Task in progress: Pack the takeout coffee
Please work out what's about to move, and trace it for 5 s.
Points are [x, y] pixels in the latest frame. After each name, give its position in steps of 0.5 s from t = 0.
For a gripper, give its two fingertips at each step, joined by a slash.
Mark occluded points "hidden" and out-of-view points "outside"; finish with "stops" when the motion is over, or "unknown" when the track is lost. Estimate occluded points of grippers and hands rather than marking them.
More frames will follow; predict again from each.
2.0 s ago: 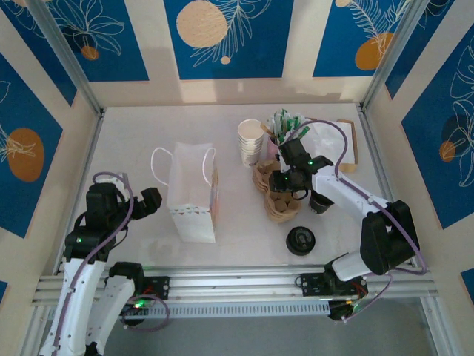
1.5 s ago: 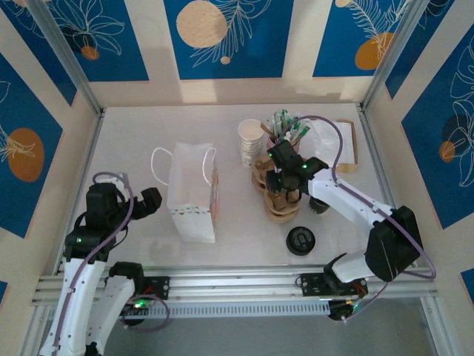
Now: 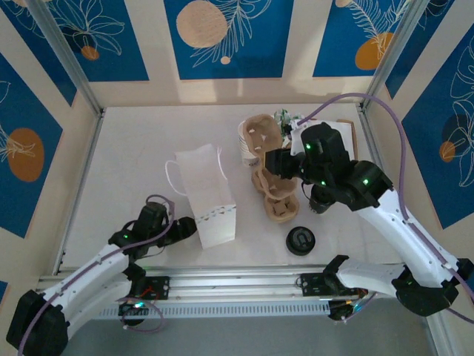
patterned paper bag: [207, 196] [218, 195] [223, 197] stops
brown pulp cup carrier: [270, 156] [250, 149] [224, 148] [210, 155] [208, 162] [211, 166] [215, 169] [218, 169] stops
robot's left gripper: [182, 232]/[195, 226] [199, 233]/[212, 229] [211, 233]/[226, 232] [182, 215]/[203, 215] [155, 197]/[177, 197] [144, 168]/[166, 163] [169, 150]/[183, 149] [174, 152]/[188, 152] [177, 158]/[191, 157] [178, 160]/[192, 160] [176, 162]/[191, 162]
robot's right gripper: [267, 156]/[276, 155] [250, 151]/[258, 146] [227, 155]/[235, 147] [209, 161]/[216, 153] [206, 166]/[213, 159] [211, 169]/[217, 162] [216, 172]/[223, 166] [218, 170]/[225, 165] [220, 171]/[227, 166] stops

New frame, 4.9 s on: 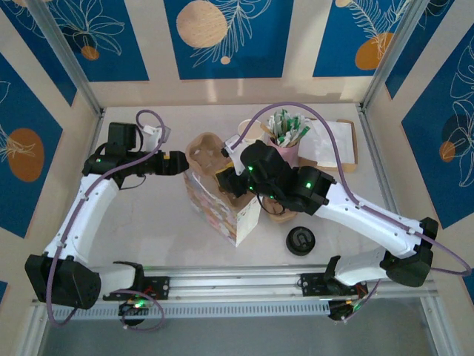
brown pulp cup carrier: [219, 171] [219, 174] [220, 178] [220, 181] [221, 183] [223, 188] [224, 190] stops
robot's right gripper: [219, 174]/[226, 168] [219, 176]/[227, 170] [220, 178]/[227, 173] [220, 182]/[227, 177] [221, 183]/[228, 178] [221, 186]/[228, 180] [222, 187]/[229, 182] [223, 191]/[229, 186] stops

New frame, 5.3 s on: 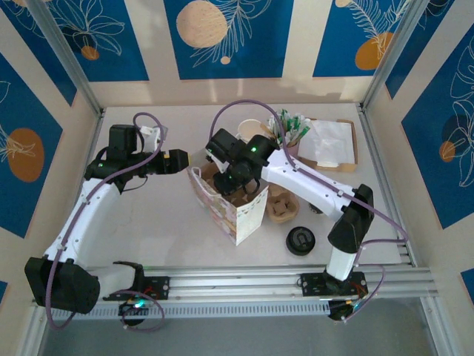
brown pulp cup carrier: [227, 190] [227, 191] [227, 194] [225, 197] [225, 200] stops
robot's right gripper: [223, 188]/[229, 184] [225, 190]/[231, 186] [224, 195]/[229, 190] [223, 198]/[229, 194] [224, 203]/[229, 198] [223, 206]/[230, 201] [223, 206]/[231, 200] [221, 207]/[232, 198] [220, 201]/[232, 192] [215, 187]/[227, 179] [213, 182]/[226, 173]

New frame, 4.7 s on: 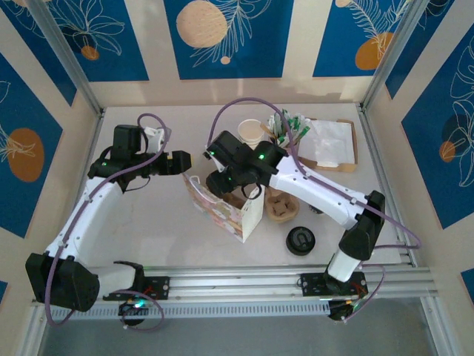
robot's right gripper: [214, 186]/[227, 178] [211, 178]/[225, 169] [226, 165]/[243, 155] [284, 159]/[301, 159] [320, 180]/[336, 191] [323, 180]/[343, 200] [318, 182]/[338, 200] [317, 182]/[336, 198] stops

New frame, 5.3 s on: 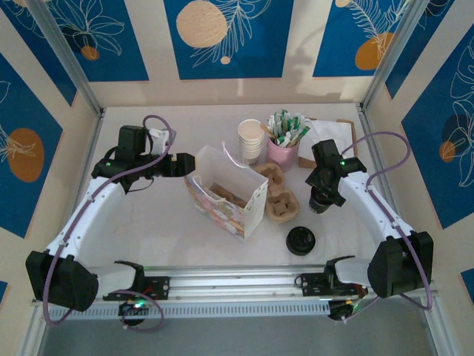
black lidded coffee cup: [322, 198] [322, 198] [319, 192] [315, 185] [303, 170] [290, 169] [267, 172] [243, 178] [235, 181] [230, 181] [227, 179]
robot's right gripper: [317, 183]/[337, 196] [317, 184]/[336, 197] [318, 185]/[335, 196] [313, 178]/[331, 185] [304, 167]/[322, 169] [292, 170]/[310, 164] [272, 176]/[288, 165] [237, 184]/[252, 166] [230, 186]/[243, 167] [225, 187]/[236, 169] [225, 183]/[235, 165]

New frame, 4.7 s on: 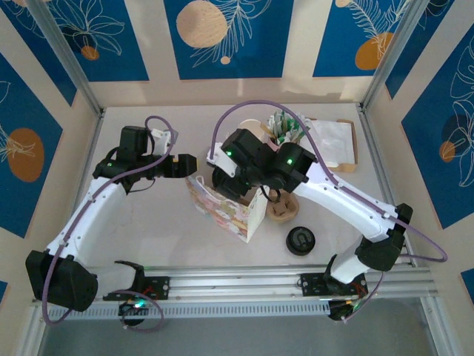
black lidded coffee cup: [228, 180] [227, 178] [222, 182] [223, 183] [224, 186] [229, 191] [230, 196] [231, 197] [231, 198] stops
robot's right gripper: [224, 185]/[234, 167] [223, 184]/[233, 166] [218, 186]/[228, 169] [218, 186]/[228, 170] [220, 188]/[230, 173] [225, 193]/[235, 178] [227, 199]/[236, 184] [228, 200]/[237, 185] [227, 201]/[236, 186] [226, 201]/[236, 186] [224, 203]/[233, 188]

